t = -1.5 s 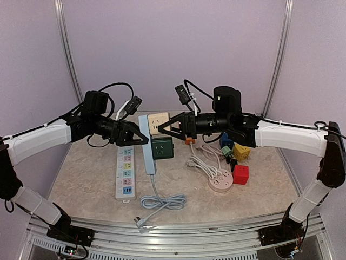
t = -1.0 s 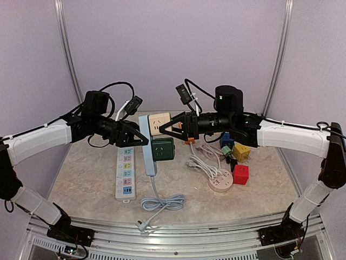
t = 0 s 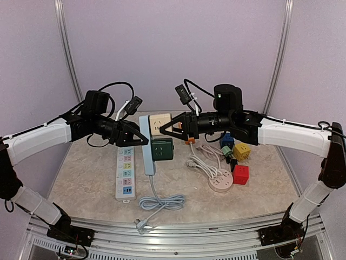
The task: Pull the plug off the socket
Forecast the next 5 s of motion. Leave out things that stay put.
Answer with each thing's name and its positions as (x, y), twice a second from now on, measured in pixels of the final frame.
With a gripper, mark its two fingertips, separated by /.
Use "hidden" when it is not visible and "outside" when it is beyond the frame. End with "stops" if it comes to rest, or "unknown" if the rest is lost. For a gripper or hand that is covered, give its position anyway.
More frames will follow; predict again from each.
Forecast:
light blue power strip: (147, 145) (147, 145) (147, 145) (145, 145) (143, 141) (134, 128) (134, 128) (135, 128) (137, 130) (139, 134) (140, 136)
beige cube plug adapter: (161, 124) (161, 124) (161, 124) (163, 123) (170, 121) (188, 136) (198, 147) (199, 148) stops
dark green cube plug adapter: (162, 149) (162, 149) (162, 149) (160, 149) (158, 144) (148, 128) (148, 129) (149, 129) (151, 132) (154, 136) (155, 138)
robot's left gripper: (150, 139)/(147, 141) (150, 140)/(147, 142) (149, 138)/(147, 140) (148, 139)/(146, 141) (144, 134)/(143, 135) (133, 124)/(135, 123) (133, 124)/(135, 123) (134, 124)/(136, 124) (137, 125)/(137, 125) (142, 130)/(141, 131) (142, 130)/(139, 132)
robot's right gripper: (161, 129)/(164, 126) (162, 130)/(164, 126) (162, 128)/(166, 125) (164, 128)/(167, 125) (170, 122)/(174, 119) (186, 141)/(197, 138) (196, 151)/(207, 148) (194, 150)/(210, 146) (190, 130)/(206, 127) (174, 124)/(178, 116) (163, 136)/(166, 129)

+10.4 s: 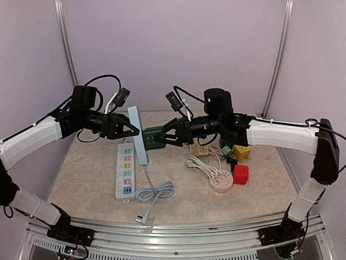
light blue power strip: (138, 135) (137, 137) (138, 137) (137, 135) (133, 131) (132, 131) (134, 134) (138, 134) (142, 141) (145, 149) (148, 155)
dark green cube plug adapter: (154, 138) (155, 139) (155, 139) (157, 138) (180, 127) (209, 131) (219, 144) stops
robot's left gripper: (140, 129)/(138, 131) (140, 131)/(136, 133) (140, 131)/(137, 133) (138, 129)/(137, 130) (131, 123)/(132, 123) (130, 132)/(134, 129) (130, 132)/(134, 129) (134, 132)/(139, 130) (145, 144)/(151, 142) (146, 150)/(153, 148) (142, 152)/(155, 148)
robot's right gripper: (155, 138)/(156, 134) (156, 139)/(157, 135) (156, 139)/(157, 135) (158, 139)/(160, 134) (175, 116)/(183, 112) (210, 136)/(222, 135) (213, 145)/(225, 143) (211, 143)/(229, 141) (218, 133)/(238, 132) (222, 136)/(241, 134) (221, 135)/(241, 133)

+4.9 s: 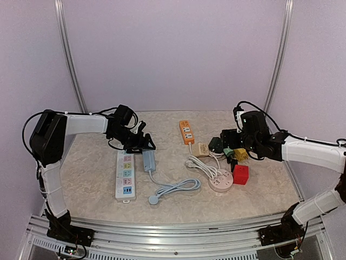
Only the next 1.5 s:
robot's left gripper: (142, 152)/(155, 149) (132, 140)/(146, 134) (91, 125)/(103, 117) (64, 132)/(79, 125)
robot's right gripper: (221, 135)/(241, 133) (220, 137)/(239, 134) (246, 128)/(264, 131) (264, 131)/(283, 134)

